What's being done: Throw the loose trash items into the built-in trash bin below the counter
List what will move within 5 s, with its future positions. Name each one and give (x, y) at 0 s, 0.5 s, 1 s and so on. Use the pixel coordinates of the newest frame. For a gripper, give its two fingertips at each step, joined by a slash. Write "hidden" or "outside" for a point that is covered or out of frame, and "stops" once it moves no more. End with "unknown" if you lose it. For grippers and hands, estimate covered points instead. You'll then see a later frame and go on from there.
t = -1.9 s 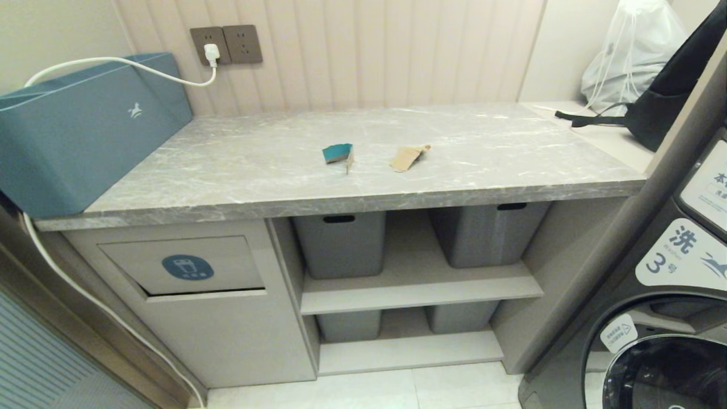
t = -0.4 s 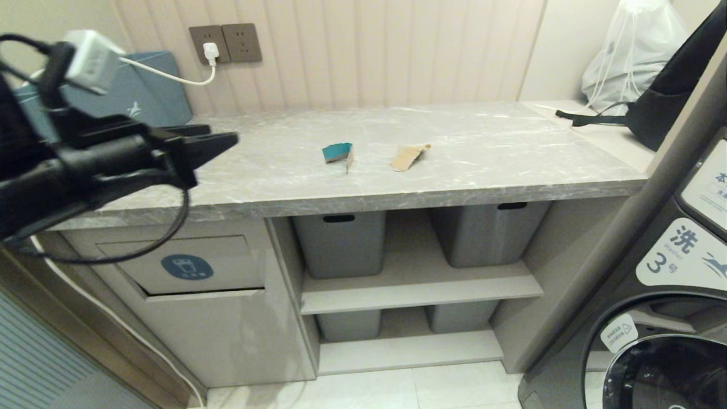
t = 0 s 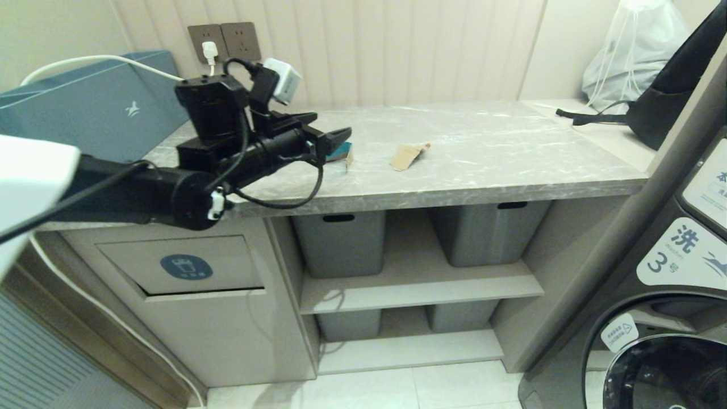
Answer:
teal and brown cardboard scrap: (338, 156) (339, 155) (351, 150) (353, 148) (352, 148) (353, 148) (354, 148) (275, 169) (167, 199) (59, 229) (73, 327)
brown cardboard scrap with teal underside: (409, 157) (409, 157) (409, 157) (409, 157) (409, 157) (409, 157) (409, 157) (409, 153) (410, 148) (410, 142) (412, 106)
trash bin flap with blue label: (182, 266) (182, 266) (182, 266) (182, 266) (182, 266) (182, 266) (182, 266) (180, 263) (178, 260) (175, 256) (161, 232)
robot's left gripper: (316, 113)/(351, 129) (339, 128)/(377, 146) (334, 142)/(374, 158) (330, 142)/(371, 157) (331, 134)/(374, 150) (340, 137)/(381, 153) (351, 142)/(372, 150) (354, 131)/(355, 131) (243, 67)/(245, 67) (62, 198)/(63, 196) (67, 304)/(67, 301)

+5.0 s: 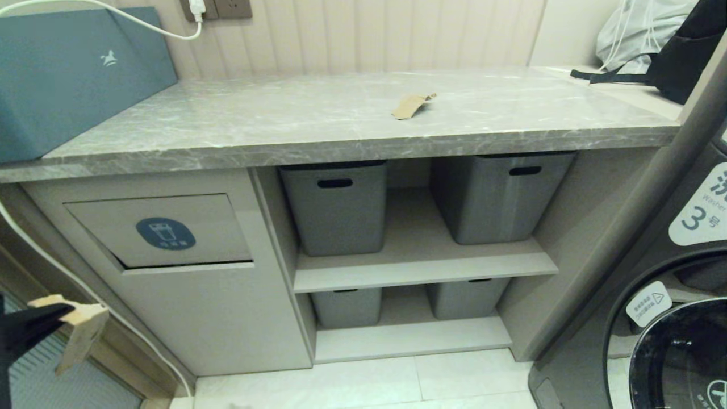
teal and brown cardboard scrap: (73, 327) (108, 292) (133, 271) (157, 251) (181, 231) hidden hidden hidden hidden hidden hidden
brown cardboard scrap with teal underside: (412, 106) (416, 64) (416, 61) (416, 60) (416, 59) (416, 59) (416, 59) (416, 59) (416, 59) (416, 62) (415, 86)
trash bin flap with blue label: (161, 232) (144, 206) (144, 201) (145, 197) (145, 193) (147, 188) (145, 194) (142, 200) (142, 203) (145, 204) (153, 220)
robot's left gripper: (67, 304)/(67, 301) (104, 274)/(104, 272) (138, 247)/(138, 245) (158, 220)/(158, 219) (167, 226)/(166, 204) (173, 225)/(170, 190) (152, 246)/(147, 202) (94, 262)/(94, 219) (96, 199)/(98, 198) (198, 168)/(199, 169) (248, 119)/(249, 121)

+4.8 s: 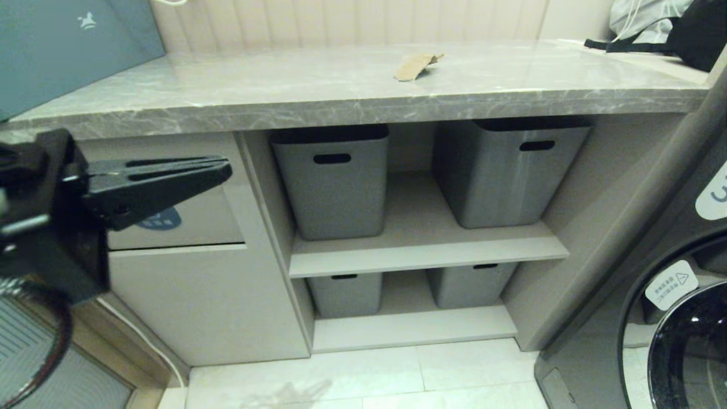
brown cardboard scrap with teal underside: (417, 66) (411, 116) (408, 157) (408, 171) (408, 172) (408, 172) (408, 175) (409, 180) (413, 208) stops
trash bin flap with blue label: (145, 208) (165, 239) (181, 266) (186, 275) (186, 276) (186, 276) (184, 281) (180, 289) (154, 326) stops
robot's left gripper: (228, 157)/(229, 159) (314, 77)/(316, 78) (371, 101)/(373, 102) (395, 122)/(396, 123) (409, 144)/(410, 145) (380, 87)/(382, 87) (293, 99)/(296, 100) (201, 113)/(203, 114) (203, 112)/(206, 114) (304, 169)/(311, 174) (378, 144)/(417, 161)

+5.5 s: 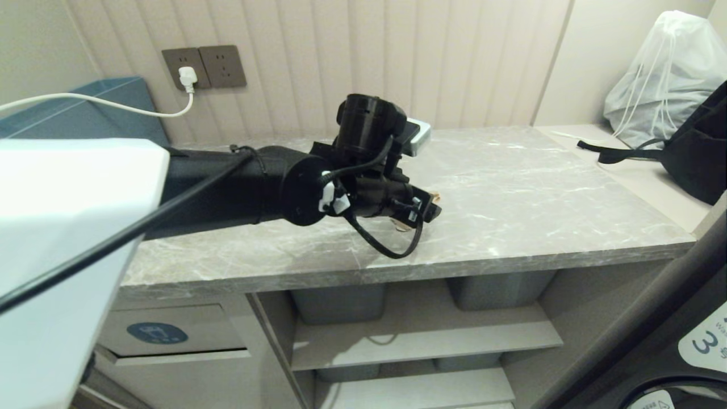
brown cardboard scrap with teal underside: (415, 210) (415, 210) (415, 210) (417, 206) (422, 191) (238, 181) (25, 170) (5, 314) (15, 371) (42, 356) (74, 317)
trash bin flap with blue label: (151, 331) (151, 331) (151, 331) (151, 331) (151, 331) (151, 331) (151, 331) (142, 320) (120, 296) (105, 280) (93, 267)
robot's left gripper: (398, 184)/(443, 206) (398, 188)/(444, 212) (397, 189)/(442, 211) (409, 196)/(425, 204) (416, 193)/(418, 194) (365, 117)/(369, 118) (85, 177)/(88, 175) (22, 339)/(25, 337) (49, 399)/(50, 395) (87, 391)/(89, 386) (102, 328)/(103, 324)

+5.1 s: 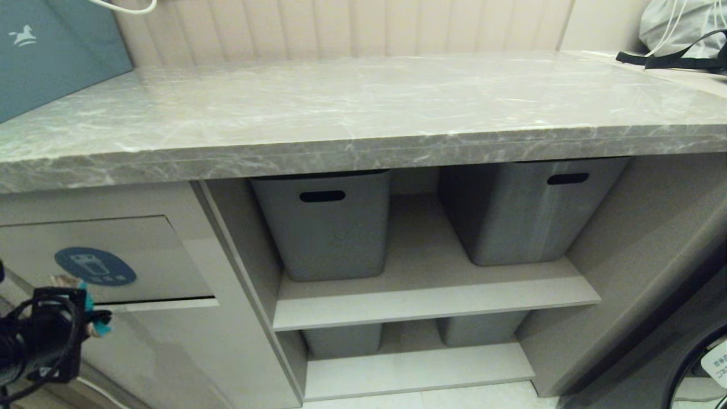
brown cardboard scrap with teal underside: (83, 307) (113, 293) (139, 291) (146, 287) (145, 282) (150, 279) (157, 279) hidden hidden hidden hidden
trash bin flap with blue label: (90, 264) (91, 261) (95, 253) (99, 244) (98, 232) (97, 228) (97, 227) (97, 226) (95, 237) (93, 249) (92, 259)
robot's left gripper: (106, 315)/(106, 311) (131, 294)/(130, 291) (145, 286)/(145, 280) (156, 288)/(150, 255) (156, 281)/(146, 237) (160, 275)/(148, 227) (168, 277)/(157, 228) (188, 273)/(179, 224) (175, 286)/(165, 235) (118, 330)/(109, 270) (76, 366)/(79, 364)

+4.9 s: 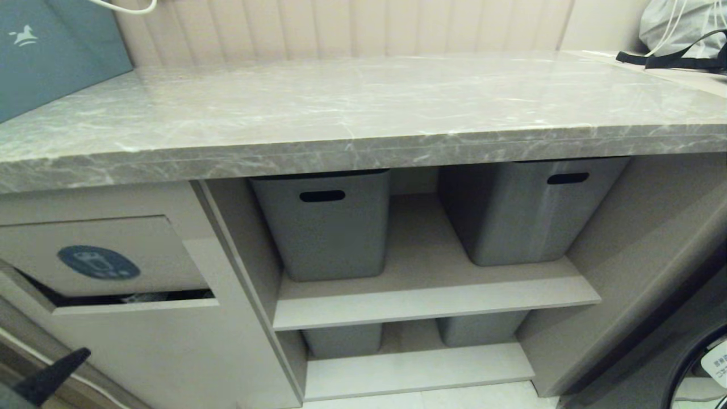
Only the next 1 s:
robot's left gripper: (70, 359)/(81, 347) outside outside

